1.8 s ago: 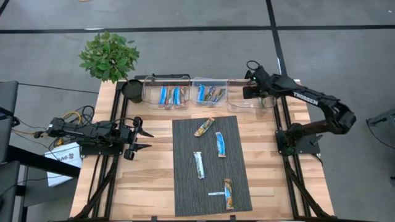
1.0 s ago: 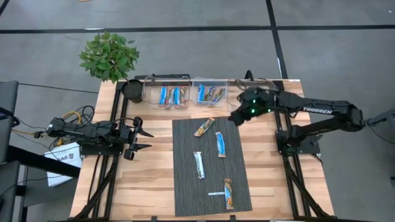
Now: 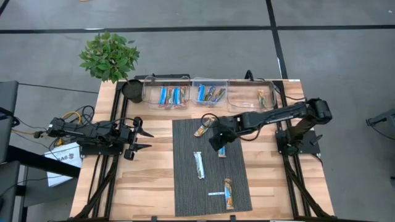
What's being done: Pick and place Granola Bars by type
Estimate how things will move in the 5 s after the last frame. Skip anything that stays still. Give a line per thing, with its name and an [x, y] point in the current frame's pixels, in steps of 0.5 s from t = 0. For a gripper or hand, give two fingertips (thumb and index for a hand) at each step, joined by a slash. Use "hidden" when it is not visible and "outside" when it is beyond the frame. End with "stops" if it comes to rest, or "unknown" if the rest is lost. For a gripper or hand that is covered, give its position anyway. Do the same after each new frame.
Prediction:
blue granola bar: [220, 144] [220, 144] [220, 144] [219, 145] [217, 145] [214, 141] [213, 127] [217, 114] [221, 107] [233, 94] [253, 84]
robot's right gripper: [219, 141]/[222, 139] [218, 144]/[222, 141] [217, 145]/[225, 141] [215, 147]/[221, 143] [217, 145]/[219, 144] [211, 143]/[212, 141] [209, 125]/[210, 124] [215, 112]/[216, 111] [216, 107]/[218, 106] [228, 90]/[230, 90] [250, 85]/[253, 85]

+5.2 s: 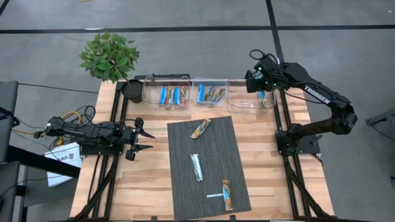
blue granola bar: [260, 86] [269, 86] [267, 90] [264, 93] [261, 96] [258, 98] [256, 100] stops
human hand: outside outside [265, 221]/[280, 219] [261, 221]/[275, 217] [257, 221]/[271, 216] [255, 221]/[269, 215] [257, 221]/[270, 217] outside outside outside outside
robot's right gripper: [258, 87]/[261, 87] [268, 86]/[271, 86] [265, 91]/[268, 90] [260, 93]/[263, 92] [255, 99]/[257, 98] [255, 100]/[258, 100] [254, 100]/[259, 100] [247, 95]/[252, 95] [228, 95]/[232, 94] [216, 110]/[217, 105] [207, 117]/[205, 112]

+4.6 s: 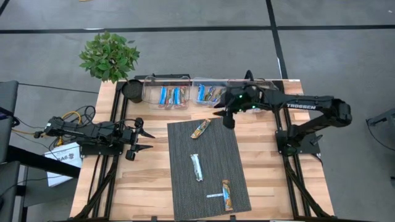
brown granola bar: [201, 128] [201, 128] [201, 128] [201, 128] [201, 128] [201, 128] [201, 128] [201, 128] [198, 123] [196, 117] [196, 105]
robot's right gripper: [214, 114]/[214, 108] [206, 114]/[204, 108] [204, 118]/[200, 113] [202, 123]/[198, 116] [203, 130]/[198, 123] [202, 131]/[197, 125] [202, 133]/[197, 127] [203, 133]/[200, 130] [200, 132]/[199, 131] [195, 127]/[195, 125] [189, 112]/[189, 109]

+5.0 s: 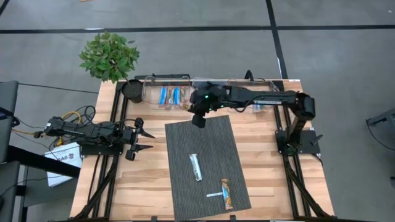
brown granola bar: [196, 105] [200, 97] [211, 85] [234, 74] [250, 75] [252, 84] [254, 93] [252, 99] [251, 99] [249, 100] hidden
robot's right gripper: [189, 112]/[189, 109] [193, 98]/[194, 96] [203, 88]/[204, 87] [229, 74]/[230, 73] [249, 71]/[251, 71] [256, 77]/[258, 77] [251, 93]/[253, 93] [248, 101]/[250, 101] [247, 100]/[249, 100] [247, 100]/[251, 100] [244, 95]/[249, 95]

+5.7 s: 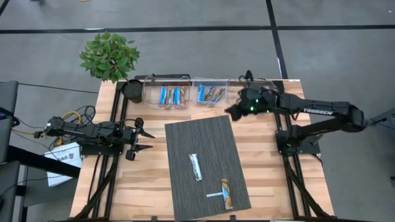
orange and blue granola bar: [226, 194] [226, 194] [226, 194] [226, 194] [226, 194] [226, 194] [226, 194] [226, 194] [225, 195] [225, 190] [223, 179]
robot's right gripper: [225, 110]/[228, 109] [228, 159]/[230, 157] [231, 178]/[234, 176] [228, 176]/[232, 173] [228, 190]/[233, 188] [228, 194]/[233, 191] [228, 192]/[232, 189] [225, 194]/[229, 191] [223, 193]/[226, 191] [223, 192]/[224, 192] [221, 191]/[221, 191]

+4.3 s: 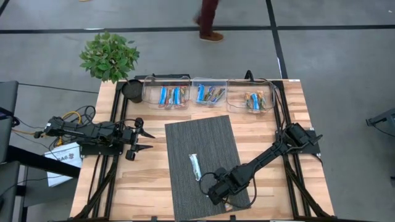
orange and blue granola bar: [225, 195] [223, 184] [221, 173] [224, 154] [233, 131] [240, 113] [245, 101] [250, 90] [258, 82] [249, 85] [244, 93]
human hand: outside outside outside outside outside outside outside outside outside [265, 221]/[278, 220] [253, 221]/[264, 218]
robot's right gripper: [224, 192]/[224, 192] [222, 192]/[222, 192] [221, 178]/[221, 178] [225, 149]/[225, 149] [236, 126]/[236, 126] [240, 109]/[240, 109] [245, 97]/[245, 97] [249, 88]/[249, 88] [258, 81]/[259, 81] [250, 83]/[250, 83] [244, 93]/[244, 93]

